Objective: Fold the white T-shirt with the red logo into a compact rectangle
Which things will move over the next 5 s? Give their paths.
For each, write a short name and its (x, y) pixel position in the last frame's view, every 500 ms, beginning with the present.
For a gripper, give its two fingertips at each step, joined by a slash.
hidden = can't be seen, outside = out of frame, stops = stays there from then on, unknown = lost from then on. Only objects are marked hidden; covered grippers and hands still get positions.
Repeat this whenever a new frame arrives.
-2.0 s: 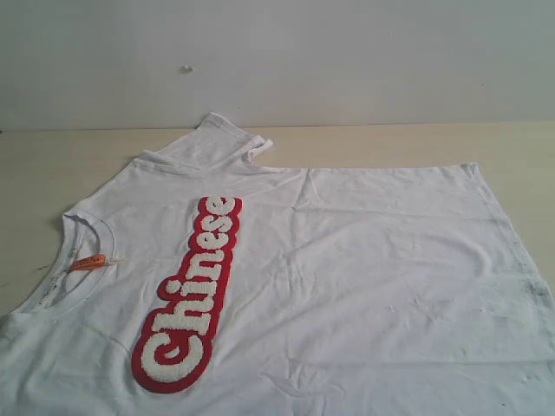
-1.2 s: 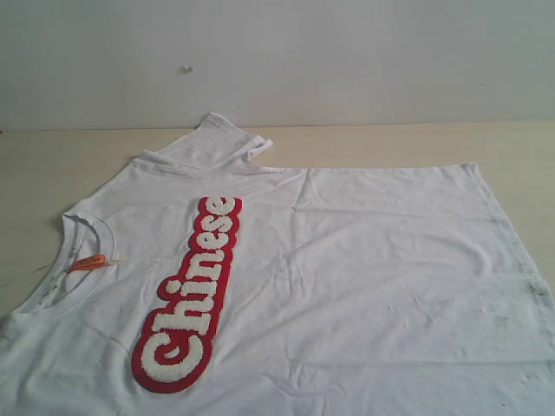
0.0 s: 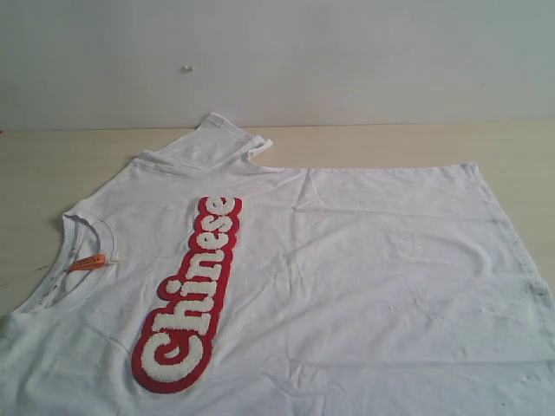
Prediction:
robot's left gripper: outside outside outside outside outside outside outside outside outside (39, 284)/outside (92, 225)/(62, 306)
robot's right gripper: outside outside outside outside outside (535, 181)/(535, 180) (511, 355)/(511, 354) (537, 354)/(537, 331) (542, 398)/(543, 270) outside (532, 307)/(507, 221)

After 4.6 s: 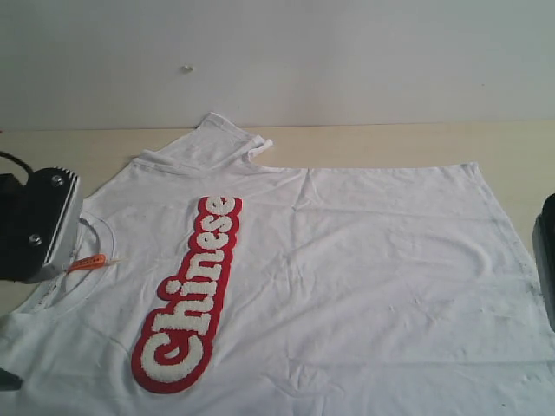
white T-shirt with red logo: (282, 290) (282, 290) (282, 290) (283, 290) (284, 290) (284, 290) (284, 290) (284, 291) (262, 272) (230, 237) (230, 216)
robot's left gripper: (56, 268)/(12, 387) (109, 218)/(82, 294) (122, 222)/(95, 293) (122, 222)/(95, 294) (141, 218)/(115, 283) (124, 241)/(93, 302) (123, 252)/(95, 306) (115, 273)/(113, 278) (83, 218)/(80, 224) (25, 138)/(22, 146) outside
robot's right gripper: outside (525, 302)/(503, 223) (499, 307)/(477, 241) (496, 305)/(483, 272) (486, 288)/(486, 287) (486, 288)/(486, 287) (486, 288)/(485, 287) (485, 283)/(484, 281) (499, 205)/(499, 204) (538, 152)/(538, 150) outside

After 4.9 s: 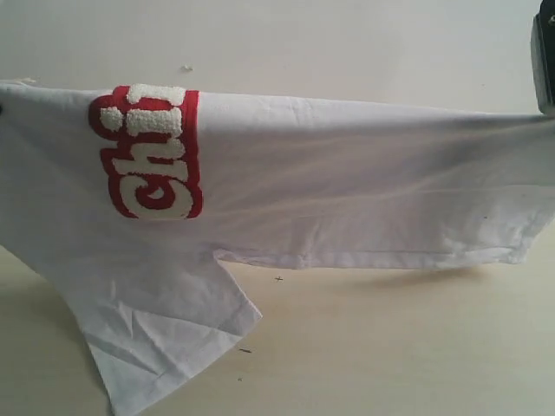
white T-shirt with red logo: (227, 205) (239, 257) (251, 308) (256, 368) (282, 342) (252, 322) (221, 303) stops
robot's left gripper: outside outside outside outside outside (39, 211)/(42, 218) (47, 183)/(68, 212) (27, 166)/(35, 174) (55, 200)/(56, 200) (77, 221)/(77, 221) (66, 236)/(66, 236)
robot's right gripper: outside outside outside outside outside (467, 234)/(467, 233) (444, 233)/(470, 190) (433, 229)/(467, 192) (420, 209)/(421, 209) (423, 253)/(423, 253) (417, 259)/(417, 259)

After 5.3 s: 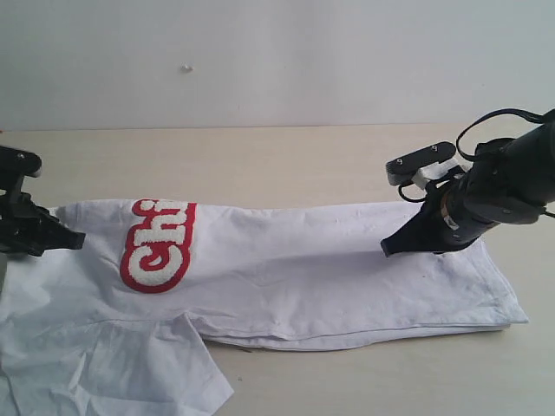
white T-shirt with red logo: (225, 288) (227, 288) (228, 288) (228, 288) (228, 288) (228, 288) (228, 288) (229, 295) (230, 302) (236, 299) (245, 293)
robot's left gripper: (55, 226)/(55, 226) (32, 226)/(32, 226) (56, 361)/(64, 403) (86, 389)/outside (85, 410)/outside (95, 410)/outside (96, 406)/outside outside outside (116, 340)/(117, 347) (131, 238)/(150, 284)
robot's right gripper: (430, 243)/(430, 243) (409, 237)/(409, 236) (386, 266)/(386, 266) stops

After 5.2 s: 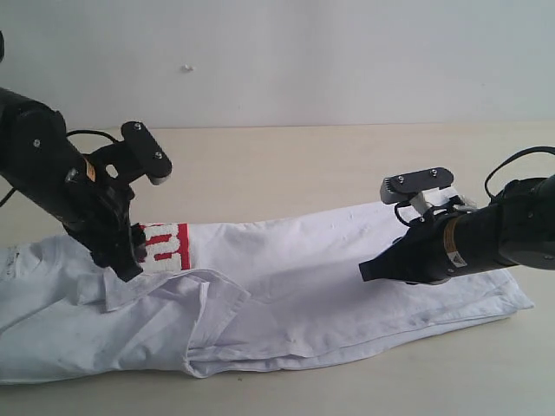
robot's left gripper: (122, 226)/(142, 263) (116, 299)/(116, 299) (185, 323)/(186, 323) (176, 299)/(176, 299) (158, 253)/(158, 253) (104, 237)/(116, 250) (92, 253)/(105, 266) (87, 266)/(102, 278) (109, 254)/(125, 263) outside/(25, 251) outside/(4, 305)
robot's right gripper: (386, 266)/(386, 266) (386, 266)/(386, 266) (386, 266)/(386, 266) (386, 266)/(386, 266) (386, 266)/(386, 266) (422, 268)/(422, 268) (410, 289)/(411, 289) (418, 282)/(419, 282) (423, 226)/(424, 226) (419, 222)/(419, 222) (417, 225)/(417, 225)

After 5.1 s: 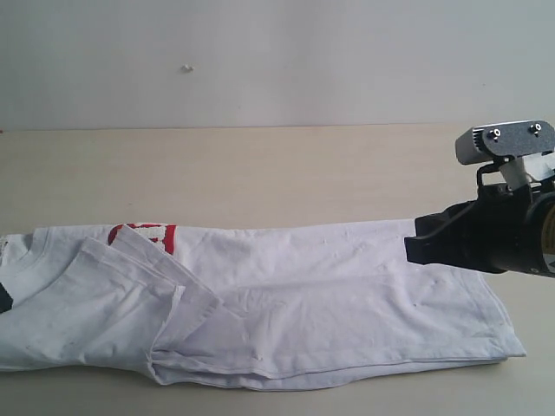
white T-shirt with red logo: (249, 301) (249, 301) (249, 301) (250, 300) (254, 298) (254, 298) (254, 298) (254, 299) (255, 301) (261, 294) (271, 279)
robot's left gripper: outside/(10, 308) outside/(5, 244) (7, 329)/(8, 329) (4, 343)/(5, 342) (32, 274)/(42, 268) outside outside (18, 297)/(46, 271) (49, 323)/(54, 319) (24, 281)/(30, 277) (94, 193)/(98, 187)
robot's right gripper: (417, 226)/(417, 226) (417, 227)/(417, 227) (417, 228)/(417, 228) (413, 228)/(413, 228) (413, 228)/(413, 228) (409, 231)/(410, 231) (406, 233)/(406, 233) (405, 233)/(405, 233) (405, 233)/(405, 233) (404, 233)/(405, 233) (434, 224)/(434, 224)

